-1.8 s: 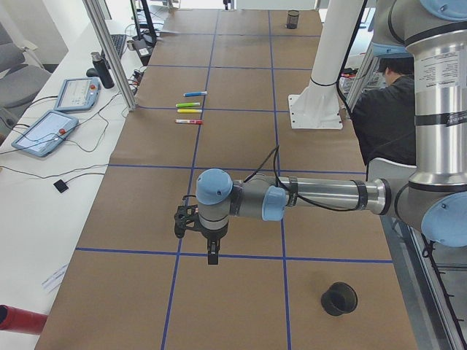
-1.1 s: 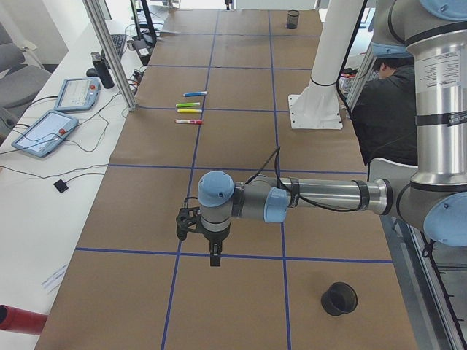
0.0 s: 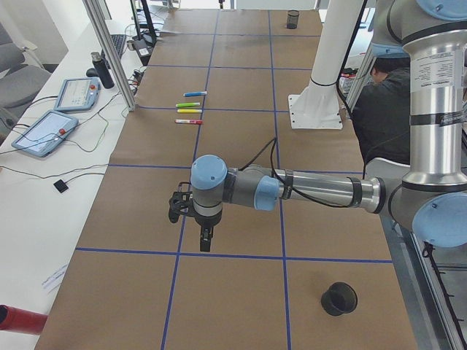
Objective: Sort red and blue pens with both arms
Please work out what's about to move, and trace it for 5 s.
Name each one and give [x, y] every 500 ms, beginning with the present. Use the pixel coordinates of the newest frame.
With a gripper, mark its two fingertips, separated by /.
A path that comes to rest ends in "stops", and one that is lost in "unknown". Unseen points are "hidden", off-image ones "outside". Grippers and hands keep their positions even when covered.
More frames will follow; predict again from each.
red and white pen: [189, 122] [189, 122] [189, 122] [189, 122] [189, 122] [189, 122] [189, 122] [189, 122] [188, 122] [182, 121] [176, 120]
robot's left gripper: [205, 248]/[209, 222] [179, 208]/[188, 187] [175, 155]/[183, 140] [181, 136]/[186, 123] [184, 128]/[189, 116] [189, 127]/[193, 116] [190, 128]/[194, 118] [193, 127]/[195, 120] [195, 126]/[196, 121] [192, 121]/[193, 119] [183, 124]/[183, 121]
robot's right gripper: [224, 11]/[226, 5] [215, 22]/[215, 15] [210, 36]/[208, 30] [209, 40]/[208, 34] [209, 42]/[207, 35] [205, 46]/[204, 39] [204, 47]/[203, 40] [203, 47]/[203, 40] [203, 47]/[203, 40] [203, 47]/[203, 40] [197, 53]/[197, 46]

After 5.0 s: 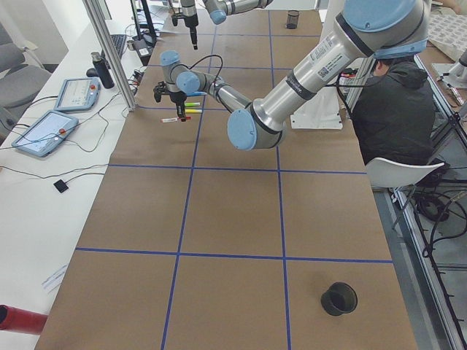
red and white pen: [176, 120] [170, 138] [170, 148] [174, 153] [174, 154] [175, 155] [176, 156] [175, 157] [174, 162] [180, 193] [191, 222]
blue pen: [195, 94] [195, 94] [195, 94] [195, 94] [195, 94] [195, 94] [195, 94] [193, 90] [191, 85] [189, 75] [190, 63]
robot's left gripper: [182, 125]/[182, 122] [178, 142]/[178, 140] [178, 148]/[178, 145] [183, 154]/[182, 151] [185, 157]/[185, 154] [185, 158]/[185, 155] [185, 158]/[185, 155] [186, 158]/[185, 155] [184, 162]/[183, 159] [184, 188]/[184, 184] [205, 235]/[205, 231]
robot's right gripper: [196, 54]/[196, 47] [192, 73]/[193, 65] [199, 88]/[199, 79] [200, 97]/[200, 88] [200, 98]/[200, 90] [201, 98]/[201, 91] [201, 98]/[201, 92] [201, 95]/[201, 94] [196, 89]/[196, 87] [195, 81]/[196, 79] [195, 66]/[196, 65]

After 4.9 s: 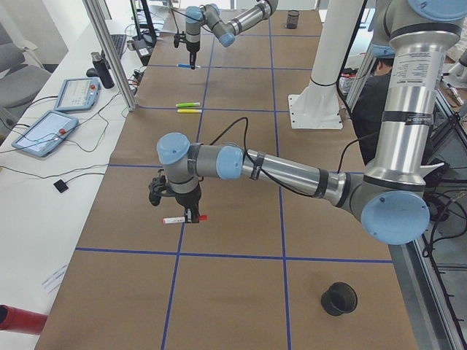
red and white pen: [185, 219] [218, 234] [252, 249] [286, 262] [322, 267] [348, 273] [355, 279] [359, 282] hidden hidden hidden
blue pen: [188, 66] [198, 50] [208, 33] [219, 19] [232, 12] [242, 8] [246, 8] [247, 8] [248, 8] [256, 7] [264, 5]
robot's left gripper: [198, 226]/[199, 222] [229, 261]/[229, 255] [266, 267]/[266, 262] [300, 258]/[298, 253] [337, 258]/[334, 254] [362, 267]/[358, 263] [367, 272]/[363, 268] [371, 275]/[366, 270] [376, 283]/[359, 267] [358, 285]/[336, 260] [313, 275]/[296, 249]
robot's right gripper: [195, 69]/[195, 67] [201, 50]/[201, 48] [212, 30]/[211, 29] [228, 19]/[227, 18] [240, 11]/[239, 10] [250, 10]/[249, 8] [253, 9]/[253, 8] [254, 9]/[253, 8] [254, 9]/[254, 8] [259, 7]/[258, 6] [269, 6]/[268, 5]

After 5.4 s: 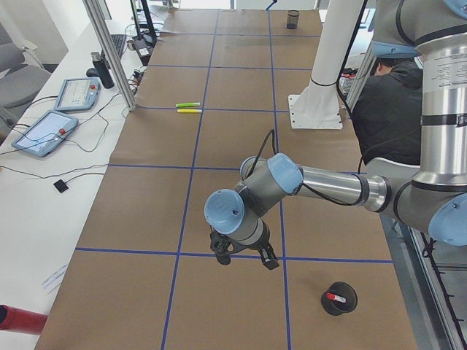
blue pen: [271, 4] [279, 4] [286, 3] [292, 3] [294, 5] [294, 14] [294, 17] stops
robot's left gripper: [276, 260]/[264, 233] [264, 247]/[254, 219] [261, 241]/[253, 213] [262, 240]/[253, 212] [261, 238]/[253, 210] [260, 233]/[252, 205] [259, 232]/[251, 204] [256, 230]/[248, 202] [252, 234]/[243, 206] [224, 253]/[221, 224] [205, 255]/[206, 225]
robot's right gripper: [278, 5]/[278, 5] [289, 4]/[289, 3] [295, 2]/[295, 2] [300, 1]/[300, 0] [302, 2]/[302, 1] [302, 3]/[303, 2] [301, 4]/[302, 1] [289, 6]/[291, 2] [264, 6]/[266, 0] [241, 9]/[244, 3] [228, 8]/[230, 2]

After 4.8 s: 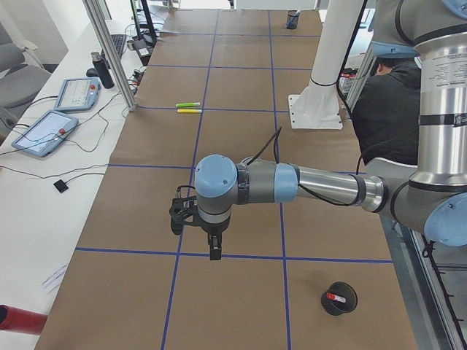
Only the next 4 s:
robot's right gripper: [233, 9]/[235, 3] [224, 8]/[227, 2] [221, 11]/[224, 6] stops

